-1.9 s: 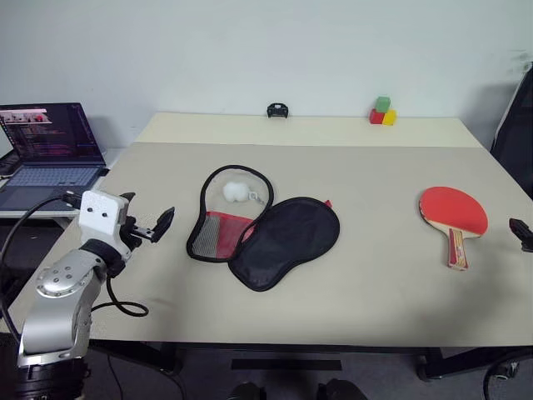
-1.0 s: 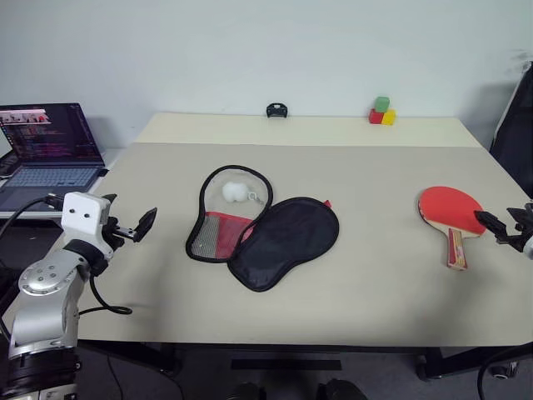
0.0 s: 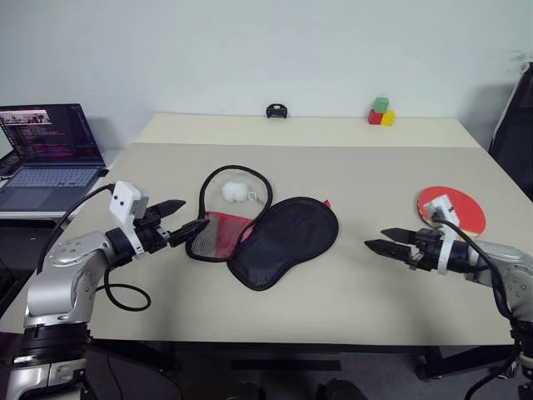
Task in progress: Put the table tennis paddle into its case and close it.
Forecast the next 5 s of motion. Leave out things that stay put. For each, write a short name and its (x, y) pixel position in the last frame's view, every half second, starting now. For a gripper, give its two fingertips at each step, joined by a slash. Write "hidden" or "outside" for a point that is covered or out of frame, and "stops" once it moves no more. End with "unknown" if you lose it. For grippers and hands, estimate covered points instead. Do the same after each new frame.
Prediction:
red table tennis paddle: (453, 217) (449, 216) (449, 216) (449, 216) (442, 213) stops
left gripper: (186, 202)/(210, 220) (212, 199)/(227, 224) (216, 208)/(228, 238) (216, 208)/(228, 238) (216, 214)/(228, 245) (213, 223)/(224, 256) stops
right gripper: (364, 242)/(381, 232) (333, 248)/(344, 244) (328, 248)/(337, 244) (328, 248)/(337, 244) (289, 249)/(297, 245) (261, 241)/(269, 237) (293, 236)/(301, 231) (304, 243)/(319, 235) (301, 251)/(322, 242) (288, 246)/(296, 242) (307, 241)/(311, 237)

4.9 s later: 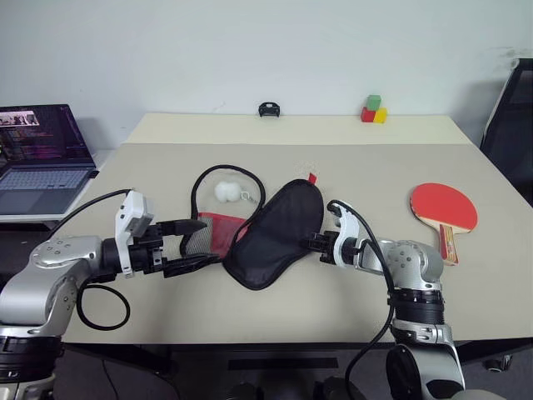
black and red paddle case: (252, 224) (287, 223) (290, 218) stops
white plush zipper charm: (227, 192) (246, 193) stops
left gripper: (207, 224)/(220, 258) (218, 227)/(228, 261) (224, 230)/(234, 263) (228, 231)/(239, 264) (229, 231)/(240, 263) (232, 228)/(243, 261) (237, 224)/(247, 257) stops
right gripper: (299, 244)/(303, 240) (341, 231)/(343, 227) (345, 218)/(347, 214) (346, 207)/(349, 203) (342, 203)/(354, 197) (349, 201)/(372, 193) (357, 201)/(383, 197) (347, 209)/(371, 206) (335, 217)/(357, 213) (332, 220)/(348, 216) (339, 221)/(347, 218)

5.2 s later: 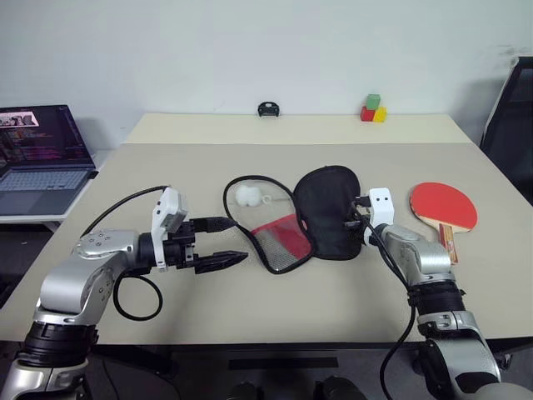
red table tennis paddle: (444, 214) (444, 214) (444, 214) (444, 214) (444, 214) (444, 214) (444, 214) (444, 214) (444, 214) (441, 213) (431, 212)
black and red paddle case: (297, 218) (307, 219) (309, 219) (309, 219) (309, 219) (309, 219) (307, 220) (306, 221) (306, 221) (306, 221) (300, 222)
left gripper: (238, 223)/(249, 254) (240, 223)/(250, 255) (241, 223)/(251, 255) (241, 223)/(251, 255) (241, 223)/(251, 255) (241, 222)/(251, 255) (240, 222)/(250, 255) (240, 222)/(250, 255) (248, 209)/(257, 242) stops
right gripper: (344, 223)/(349, 220) (354, 223)/(359, 220) (356, 223)/(361, 220) (356, 223)/(361, 220) (356, 223)/(361, 220) (356, 222)/(364, 219) (360, 218)/(378, 215) (366, 215)/(393, 212) (422, 216)/(454, 214) (426, 234)/(457, 233) (422, 233)/(440, 231)

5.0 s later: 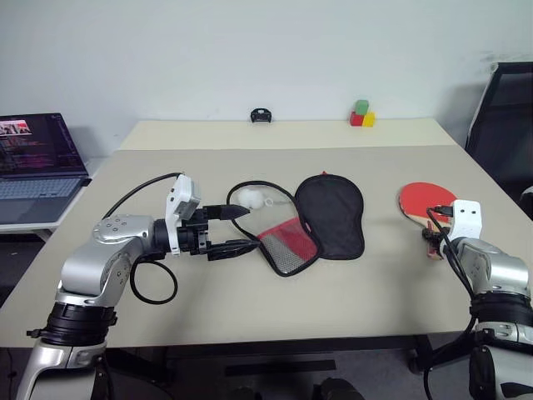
red table tennis paddle: (431, 212) (426, 212) (421, 189) (361, 192) (338, 198) (337, 203) stops
black and red paddle case: (300, 222) (300, 222) (302, 221) (305, 221) (306, 221) (306, 221) (306, 221) (306, 221) (306, 221) (308, 221) (321, 214)
left gripper: (251, 211)/(260, 243) (250, 211)/(259, 243) (249, 209)/(258, 242) (249, 210)/(258, 243) (249, 213)/(258, 245) (247, 211)/(257, 244) (240, 211)/(252, 241) (210, 199)/(232, 220) (187, 191)/(215, 204) (224, 205)/(246, 219) (269, 191)/(292, 207)
right gripper: (422, 233)/(440, 231) (425, 236)/(439, 233) (421, 214)/(436, 212) (364, 218)/(378, 216) (343, 225)/(356, 223) (338, 226)/(355, 224) (331, 211)/(359, 207) (338, 205)/(361, 191) (344, 199)/(364, 178) (348, 199)/(367, 177) (367, 208)/(383, 181)

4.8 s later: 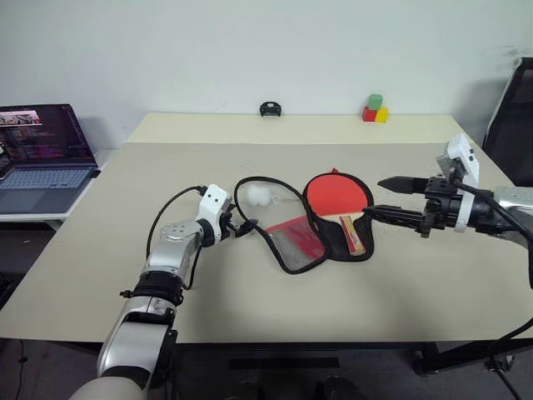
red table tennis paddle: (339, 205) (342, 206) (341, 205) (342, 206) (339, 205) (335, 205) (328, 209) (315, 223) (306, 247) (304, 261) (305, 261)
black and red paddle case: (308, 220) (341, 206) (342, 214) (342, 214) (339, 214) (335, 214) (327, 218) (315, 233) (305, 258) (304, 274) (305, 274)
white plush zipper charm: (258, 196) hidden hidden (261, 196) (258, 196) (255, 196) (252, 196) (251, 198) (255, 204) (261, 208) (263, 209)
left gripper: (236, 206)/(258, 221) (319, 169)/(343, 187) (320, 160)/(341, 183) (262, 193)/(280, 220) (248, 192)/(267, 217) (238, 191)/(258, 216) (232, 212)/(247, 239) (228, 234)/(239, 267) (233, 247)/(241, 283) (236, 255)/(243, 292) (238, 252)/(244, 288)
right gripper: (361, 210)/(377, 183) (376, 205)/(392, 177) (378, 211)/(398, 188) (371, 206)/(394, 194) (357, 215)/(377, 208) (345, 221)/(356, 217) (335, 229)/(341, 225) (322, 246)/(327, 242) (316, 271)/(321, 267) (316, 286)/(321, 282) (336, 284)/(349, 277)

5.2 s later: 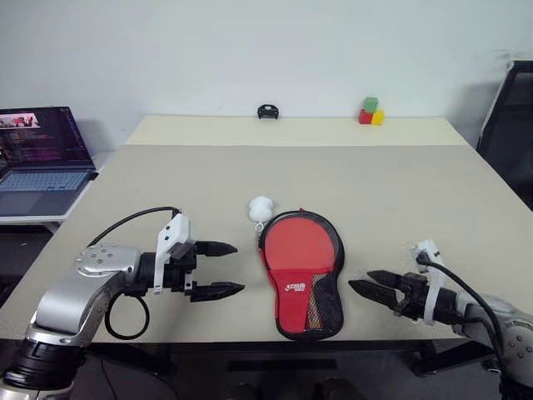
white plush zipper charm: (261, 209) (265, 208) (263, 208) (262, 208) (265, 208) (269, 207) (271, 205) (272, 203) (289, 193) hidden hidden
left gripper: (238, 250)/(245, 287) (222, 214)/(242, 241) (221, 199)/(244, 215) (239, 196)/(261, 210) (256, 204)/(275, 218) (262, 206)/(277, 217) (264, 203)/(277, 213) (266, 201)/(277, 210) (284, 188)/(294, 197) (313, 182)/(321, 192) (332, 197)/(340, 207)
right gripper: (348, 283)/(366, 273) (306, 257)/(321, 228) (299, 255)/(317, 230) (293, 256)/(313, 234) (293, 258)/(313, 236) (294, 260)/(314, 238) (295, 263)/(314, 240) (296, 267)/(315, 242) (298, 272)/(319, 249) (301, 284)/(324, 261) (301, 288)/(326, 264)

